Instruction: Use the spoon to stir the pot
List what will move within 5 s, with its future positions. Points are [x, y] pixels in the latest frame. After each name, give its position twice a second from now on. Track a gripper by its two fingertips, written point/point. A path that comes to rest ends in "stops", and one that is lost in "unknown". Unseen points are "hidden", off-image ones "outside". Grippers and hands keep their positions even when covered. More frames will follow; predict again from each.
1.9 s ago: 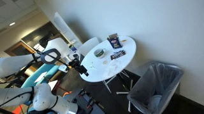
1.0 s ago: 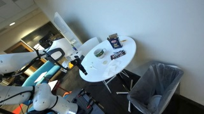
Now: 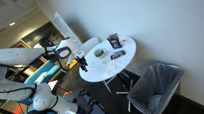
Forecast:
white plastic spoon: [93, 68] [93, 68] [93, 68] [93, 68] [93, 68] [93, 68] [93, 68] [93, 67] [92, 64] [91, 61] [90, 58]
gripper: [87, 71]/[87, 66] [89, 71]/[91, 65] [91, 70]/[95, 63] [91, 69]/[95, 63] [91, 70]/[95, 64] [92, 70]/[95, 65] [93, 68]/[95, 66] [94, 68]/[94, 67] [93, 67]/[94, 66] [90, 63]/[91, 62] [91, 58]/[92, 57]

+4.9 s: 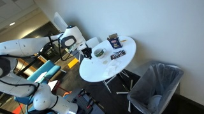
white plastic spoon: [90, 59] [94, 55] [97, 53] [99, 52] [99, 51] [100, 51] [101, 49] [101, 49] [100, 49] [99, 49] [98, 50]
gripper: [91, 59]/[92, 58] [95, 56]/[95, 55] [99, 53]/[99, 52] [100, 52]/[100, 51] [100, 52]/[100, 51] [100, 51]/[101, 50] [102, 49]/[102, 48] [102, 48]/[103, 47] [102, 47]/[102, 46] [100, 49]/[100, 47] [99, 48]/[98, 45]

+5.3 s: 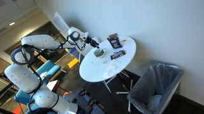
white plastic spoon: [98, 49] [101, 49] [102, 49] [102, 48] [100, 47] stops
gripper: [99, 48]/[99, 45] [102, 47]/[100, 45] [104, 47]/[102, 45] [104, 46]/[103, 46] [103, 45]/[103, 45] [100, 44]/[100, 43] [100, 45]/[100, 45] stops

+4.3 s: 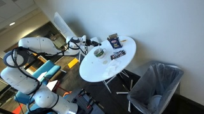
gripper: [101, 45]/[101, 44] [101, 45]/[101, 45] [101, 46]/[101, 46] [102, 45]/[102, 45] [102, 44]/[102, 43] [102, 44]/[102, 44] [101, 45]/[101, 45] [101, 46]/[101, 46] [101, 45]/[101, 45] [102, 46]/[101, 45] [98, 49]/[97, 47]

